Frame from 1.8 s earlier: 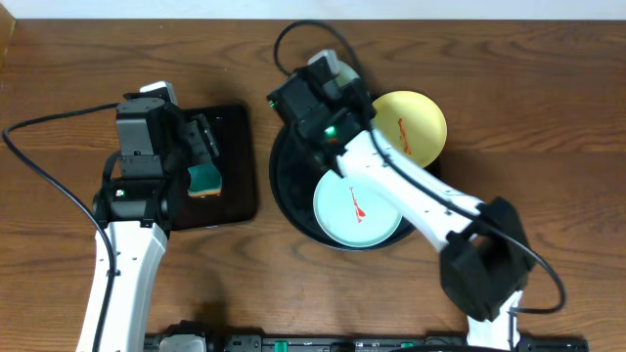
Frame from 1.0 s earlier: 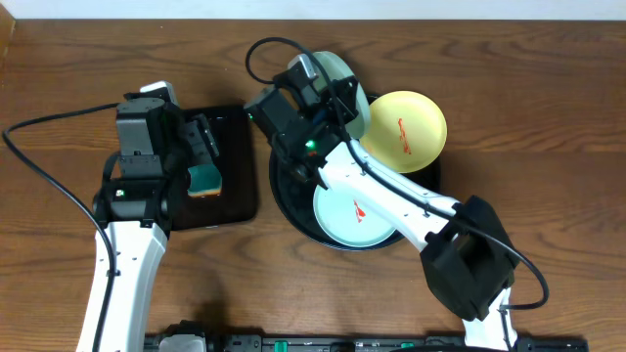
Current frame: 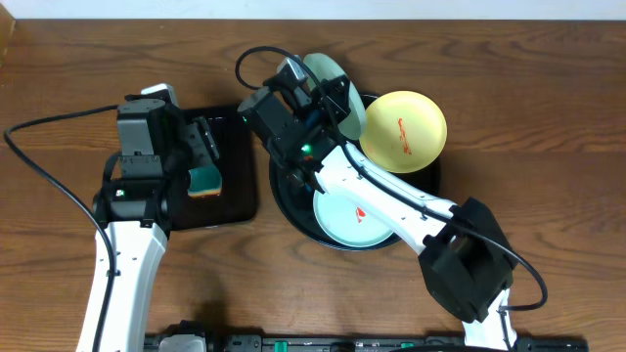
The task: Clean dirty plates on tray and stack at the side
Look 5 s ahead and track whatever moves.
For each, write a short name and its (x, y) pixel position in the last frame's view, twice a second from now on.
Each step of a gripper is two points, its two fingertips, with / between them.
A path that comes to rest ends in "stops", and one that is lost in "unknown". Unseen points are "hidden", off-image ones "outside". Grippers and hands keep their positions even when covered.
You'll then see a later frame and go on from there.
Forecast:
pale green plate: (333, 97) (336, 101) (413, 96) (522, 102) (564, 125) (550, 136) stops
light blue plate: (358, 203) (358, 203) (358, 203) (358, 203) (358, 203) (358, 203) (358, 203) (358, 203) (358, 203) (337, 193) (318, 175)
yellow plate: (402, 131) (402, 131) (402, 131) (402, 131) (402, 131) (402, 131) (402, 131) (402, 131) (402, 131) (409, 142) (414, 156)
robot's right gripper: (346, 79)/(346, 79) (374, 96)/(374, 96) (434, 83)/(434, 83) (584, 122)/(584, 122) (602, 146)/(602, 146) (563, 132)/(574, 149) (410, 115)/(449, 115) (382, 175)/(416, 169) (382, 188)/(406, 184) (384, 191)/(384, 191) (358, 173)/(358, 173)

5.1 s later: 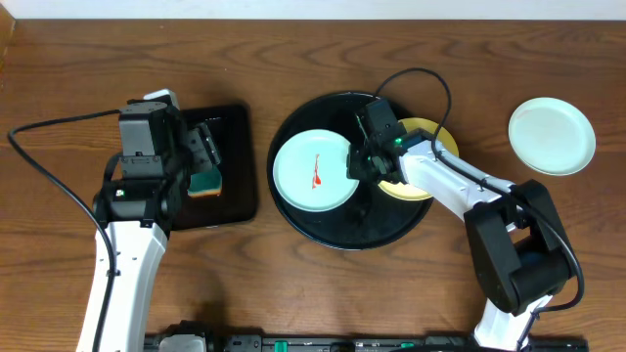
light blue plate: (316, 170) (316, 164) (316, 164) (316, 165) (317, 166) (317, 166) (317, 166) (317, 166) (317, 166) (303, 168) (301, 173)
green and yellow sponge: (204, 171) (204, 171) (204, 171) (204, 171) (203, 170) (200, 168) (199, 169) (204, 166) (207, 164) (249, 150) (291, 162)
robot's left gripper: (174, 132)/(211, 127) (183, 154)/(216, 148) (187, 151)/(219, 146) (197, 154)/(212, 152) (199, 156)/(201, 155) (187, 137)/(189, 137) (192, 149)/(195, 149) (199, 146)/(201, 146) (202, 144)/(204, 144) (251, 125)/(254, 125) (294, 147)/(296, 147)
robot's right gripper: (358, 169)/(358, 169) (358, 164)/(358, 164) (358, 164)/(358, 164) (358, 166)/(358, 166) (359, 167)/(359, 167) (359, 167)/(359, 167) (358, 167)/(358, 167) (359, 168)/(359, 168) (359, 168)/(359, 168) (342, 171)/(342, 171) (340, 172)/(340, 172)

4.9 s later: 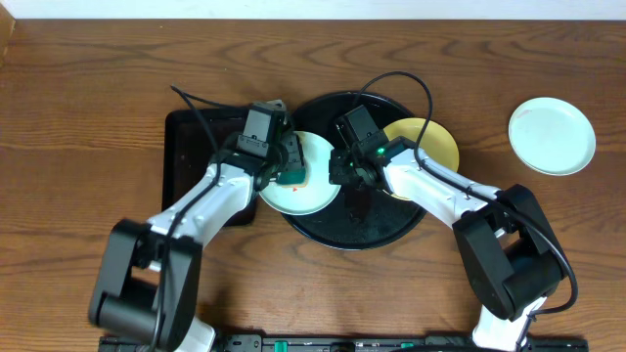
light blue plate: (299, 173) (307, 174) (312, 171) (311, 162) (309, 157) stops
yellow plate: (415, 159) (415, 159) (414, 162) (409, 174) (405, 184) (404, 185) (404, 185) (401, 187) (398, 189) (403, 183) (401, 183)
green and yellow sponge: (290, 161) (299, 166) (306, 164) (308, 157) (310, 154) (311, 161) (312, 167) (304, 159) (297, 150) (299, 157) (294, 155)
robot's left gripper: (293, 143)/(296, 143) (304, 153)/(306, 153) (308, 151)/(310, 151) (310, 144)/(312, 143) (312, 138)/(314, 138) (316, 146)/(318, 145) (315, 152)/(317, 152) (306, 131)/(308, 131) (289, 129)/(291, 129) (302, 147)/(304, 148) (283, 142)/(285, 142)
robot's right gripper: (340, 172)/(340, 172) (347, 171)/(347, 171) (351, 165)/(351, 165) (351, 155)/(351, 155) (349, 160)/(349, 160) stops

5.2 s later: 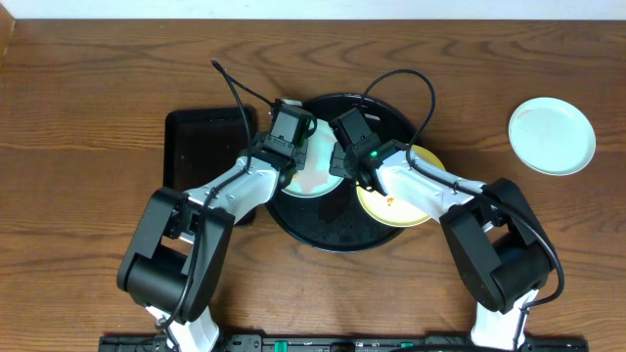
light blue plate: (306, 157) (306, 157) (305, 154) (304, 154) (304, 155) (303, 156) (326, 141) (344, 128) (340, 125) stops
green and yellow sponge: (291, 154) (298, 155) (297, 153) (284, 136) (252, 140) (207, 159) (212, 166) (215, 171) stops
robot's left gripper: (282, 138)/(284, 138) (301, 139)/(303, 139) (295, 134)/(298, 134) (279, 127)/(282, 128) (242, 92)/(245, 92) (202, 141)/(205, 141) (193, 142)/(218, 139) (172, 118)/(205, 114) (172, 125)/(205, 121) stops
robot's right gripper: (347, 163)/(347, 163) (347, 163)/(347, 163) (346, 164)/(346, 164) (347, 164)/(347, 164) (346, 165)/(346, 165) (346, 165)/(346, 165) (356, 155)/(356, 155) (386, 121)/(386, 121) (373, 114)/(373, 114) (366, 112)/(366, 112) (359, 114)/(359, 114)

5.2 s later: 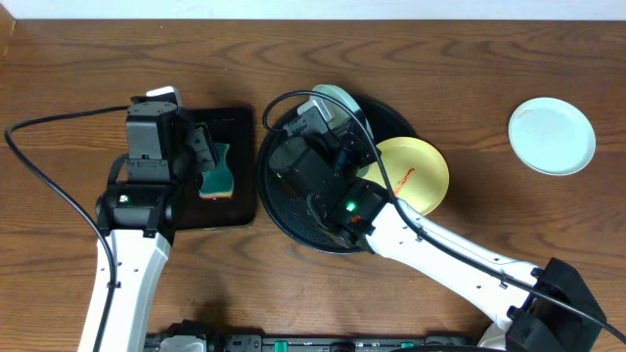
light blue plate: (338, 125) (379, 123) (419, 121) (460, 119) (549, 134) (564, 129) (551, 135) stops
yellow plate: (403, 178) (403, 178) (403, 178) (403, 178) (403, 178) (403, 178) (403, 178) (403, 178) (403, 178) (388, 174) (364, 168)
robot's right gripper: (359, 114)/(359, 114) (358, 131)/(358, 131) (377, 124)/(377, 124) (508, 130)/(508, 130) (605, 157)/(605, 157) (602, 152)/(603, 154) (587, 110)/(602, 135) (461, 124)/(492, 135) (430, 167)/(460, 175) (428, 173)/(428, 173) (382, 157)/(382, 157)

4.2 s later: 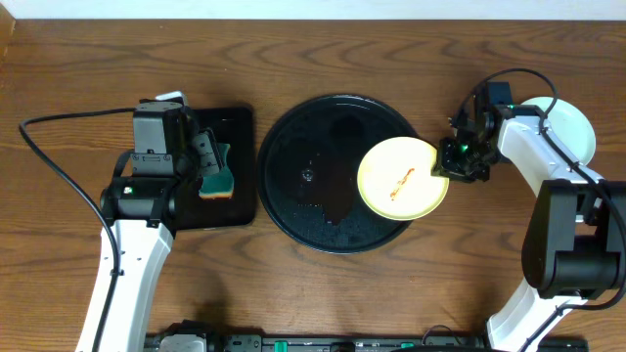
yellow plate: (403, 178) (379, 172) (354, 166) (344, 164) stops
robot's left gripper: (182, 135)/(214, 132) (182, 135)/(214, 132) (182, 135)/(214, 132) (195, 152)/(223, 149) (202, 173)/(230, 170) (201, 180)/(236, 177) (207, 182)/(234, 179) (222, 182)/(224, 182) (212, 157)/(215, 157) stops
robot's right gripper: (434, 173)/(444, 176) (414, 163)/(414, 163) (382, 159)/(382, 159) (377, 161)/(391, 163) (374, 161)/(393, 163) (367, 161)/(397, 164) stops

